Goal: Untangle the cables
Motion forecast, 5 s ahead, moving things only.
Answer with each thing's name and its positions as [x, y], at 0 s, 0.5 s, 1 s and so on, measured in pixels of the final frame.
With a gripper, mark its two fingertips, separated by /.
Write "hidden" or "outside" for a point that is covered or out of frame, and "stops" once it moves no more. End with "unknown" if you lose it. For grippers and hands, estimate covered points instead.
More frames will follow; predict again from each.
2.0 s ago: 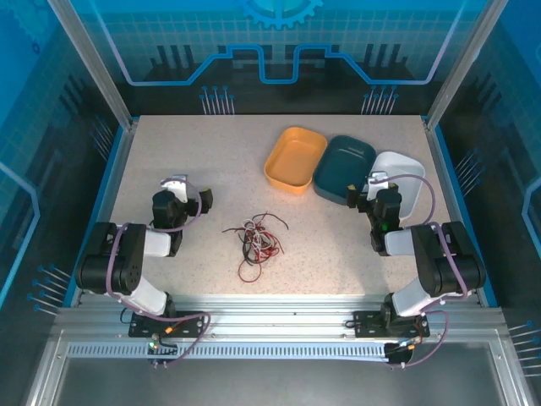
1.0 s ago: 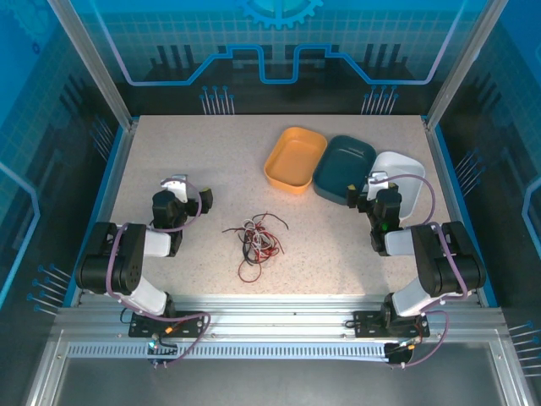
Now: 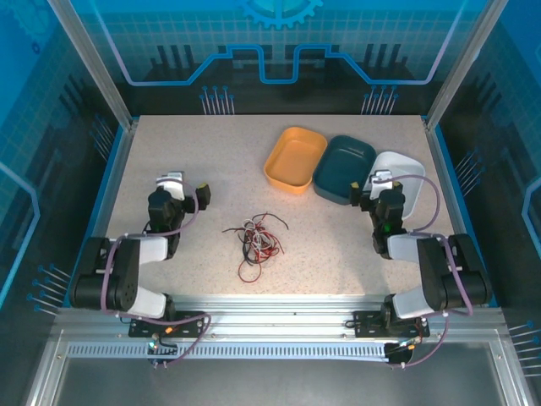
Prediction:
black cable: [248, 240] [248, 240] [248, 240] [248, 240] [248, 240] [248, 240] [266, 231] [272, 225] [269, 215] [266, 201] [262, 197]
black cable: [260, 234] [260, 234] [260, 234] [260, 234] [260, 234] [260, 235] [274, 231] [276, 228] [272, 222] [267, 211] [266, 210]
black cable: [254, 241] [254, 241] [254, 241] [254, 241] [254, 241] [254, 241] [272, 234] [277, 228] [274, 219] [269, 207] [268, 206]
red cables: [261, 247] [261, 247] [261, 247] [261, 247] [261, 247] [261, 247] [278, 239] [283, 233] [278, 222] [272, 208] [270, 206]
white cable: [257, 238] [257, 238] [257, 238] [257, 238] [257, 238] [257, 238] [275, 230] [279, 225] [276, 219] [272, 211] [271, 211]
robot's left gripper: [176, 184]/[204, 185] [164, 180]/[193, 176] [209, 204]/[234, 204] [199, 221]/[225, 213] [196, 240]/[221, 229] [205, 239]/[228, 229] [219, 231]/[241, 222] [232, 224]/[252, 216] [232, 224]/[253, 216] [237, 221]/[255, 215] [242, 220]/[259, 213]
robot's right gripper: [357, 184]/[387, 182] [356, 177]/[389, 177] [316, 195]/[350, 192] [269, 223]/[290, 217] [250, 245]/[265, 240] [252, 247]/[253, 246] [274, 226]/[274, 226] [275, 216]/[275, 216] [272, 197]/[272, 197] [269, 186]/[269, 186] [264, 186]/[264, 186]

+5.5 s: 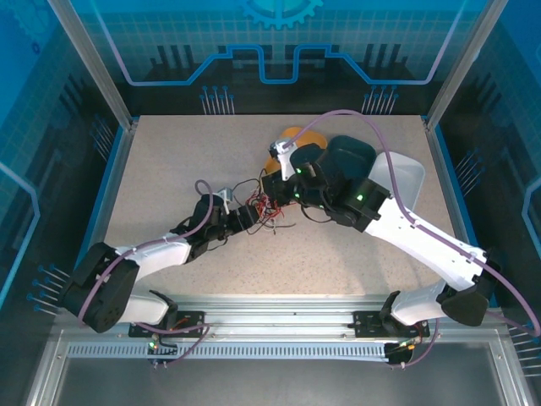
black cable: [258, 194] [263, 171] [268, 153] [303, 141] [376, 141] [403, 153] [401, 155] [400, 152] [399, 157] [399, 168] [398, 174]
black cable: [265, 210] [272, 223] [275, 229] stops
black cable: [267, 206] [271, 208] [276, 212] [281, 212] stops
red cables: [268, 204] [274, 212] [281, 218] [289, 218] stops
white cable: [270, 211] [272, 218] [280, 225] [288, 222] stops
robot's left gripper: [243, 220]/[257, 213] [243, 217]/[253, 212] [243, 212]/[252, 207] [235, 208]/[251, 200] [222, 212]/[244, 203] [220, 216]/[243, 207] [220, 219]/[243, 210] [219, 220]/[242, 211] [218, 223]/[241, 214] stops
robot's right gripper: [265, 180]/[265, 180] [270, 157]/[270, 157] [280, 137]/[280, 137] [307, 128]/[307, 128] [394, 129]/[394, 129] [413, 148]/[413, 148] [409, 145]/[409, 145] [406, 139]/[406, 139] [405, 150]/[405, 150] [407, 166]/[407, 166] [401, 176]/[401, 176]

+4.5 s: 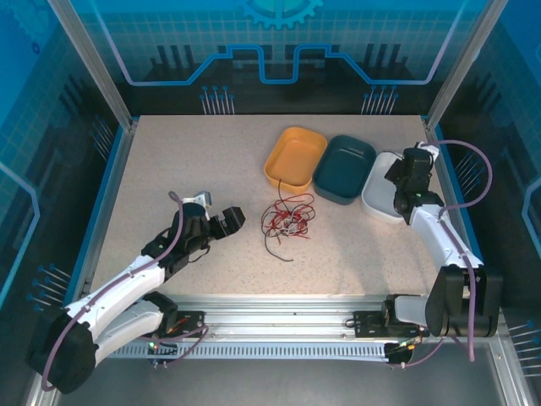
black cable: [399, 168] [398, 174] [395, 183] [392, 187] [389, 189] stops
black cable: [279, 230] [279, 230] [279, 230] [279, 230] [279, 230] [279, 230] [279, 230] [276, 232] [268, 237] stops
black cable: [281, 212] [281, 212] [281, 212] [281, 212] [281, 212] [281, 212] [281, 212] [278, 215] [270, 222] stops
red cables: [289, 218] [289, 218] [289, 218] [289, 218] [289, 218] [289, 218] [289, 218] [286, 221] [278, 227] stops
white cable: [288, 222] [288, 222] [288, 222] [288, 222] [288, 222] [288, 222] [288, 222] [284, 225] [275, 232] stops
robot's left gripper: [218, 223]/[241, 214] [218, 225]/[240, 216] [217, 227]/[240, 218] [217, 227]/[240, 218] [215, 230]/[238, 221] [215, 230]/[238, 221] [226, 230]/[248, 221] [229, 228]/[251, 219] [221, 229]/[244, 219] [225, 233]/[245, 223] [232, 238]/[252, 228]
robot's right gripper: [407, 166]/[407, 166] [401, 176]/[401, 176] [394, 193]/[394, 193] [395, 190]/[395, 190] [386, 179]/[392, 179] [384, 163]/[396, 164] [316, 186]/[328, 184] [290, 219]/[302, 217] [267, 234]/[276, 232] [280, 216]/[288, 215] [307, 230]/[311, 231]

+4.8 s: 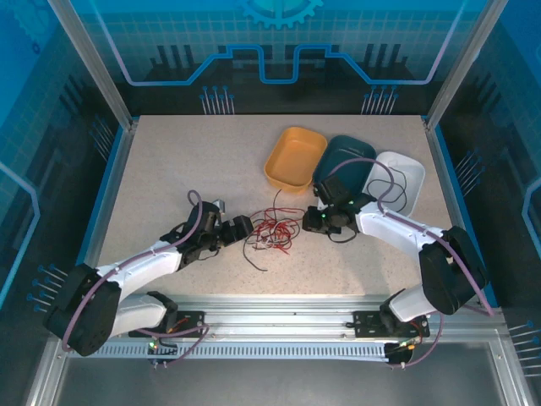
black cable: [270, 239] [270, 239] [268, 239] [268, 238] [268, 235] [268, 232] [270, 224] [272, 210] [275, 195] [279, 177] [293, 167]
robot's left gripper: [231, 236]/[251, 227] [235, 237]/[255, 228] [237, 240]/[256, 231] [239, 239]/[257, 230] [239, 239]/[257, 230] [241, 238]/[255, 231] stops
robot's right gripper: [306, 226]/[311, 226] [301, 227]/[305, 229] [297, 228]/[301, 230] [295, 226]/[299, 228] [295, 227]/[298, 228] [303, 222]/[303, 222] [291, 207]/[291, 207] [282, 190]/[282, 190] [289, 173]/[289, 173] [295, 158]/[295, 158] [310, 147]/[310, 147]

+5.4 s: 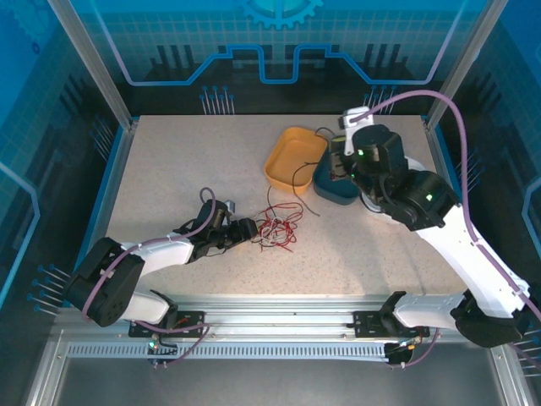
black cable: [314, 167] [376, 153] [393, 156] [390, 161] [388, 167] [389, 175] [389, 182] [389, 188] [388, 192] stops
robot's left gripper: [244, 236]/[256, 230] [243, 236]/[258, 229] [237, 236]/[258, 227] [231, 231]/[254, 223] [226, 230]/[249, 222] stops
robot's right gripper: [337, 143]/[337, 143] [395, 133]/[395, 133] [417, 129]/[417, 129] [408, 135]/[408, 135] [405, 142]/[405, 142] [410, 141]/[410, 141] [410, 157]/[410, 157] [411, 173]/[411, 173] [407, 182]/[407, 182] [395, 192]/[395, 192] [389, 190]/[389, 190]

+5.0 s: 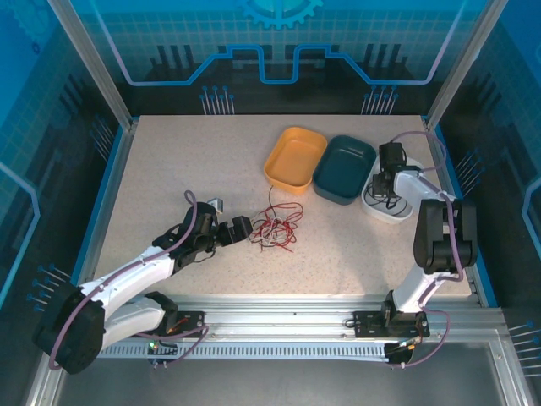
white cable: [271, 231] [271, 231] [271, 231] [271, 231] [271, 231] [271, 231] [272, 231] [272, 232] [270, 232] [266, 231] [260, 232]
robot's left gripper: [226, 234]/[249, 226] [226, 235]/[249, 227] [226, 235]/[250, 227] [226, 235]/[250, 227] [230, 235]/[253, 226] [235, 237]/[255, 229] [245, 235]/[262, 228] [255, 235]/[258, 233] [245, 228]/[245, 228] [233, 227]/[233, 227] [224, 228]/[224, 228]
robot's right gripper: [389, 190]/[389, 190] [391, 180]/[401, 180] [393, 180]/[405, 181] [337, 197]/[348, 197] [277, 198]/[288, 196] [266, 203]/[275, 200] [269, 203]/[271, 202] [273, 205]/[273, 205] [280, 200]/[280, 200] [297, 197]/[297, 197] [304, 185]/[304, 185]

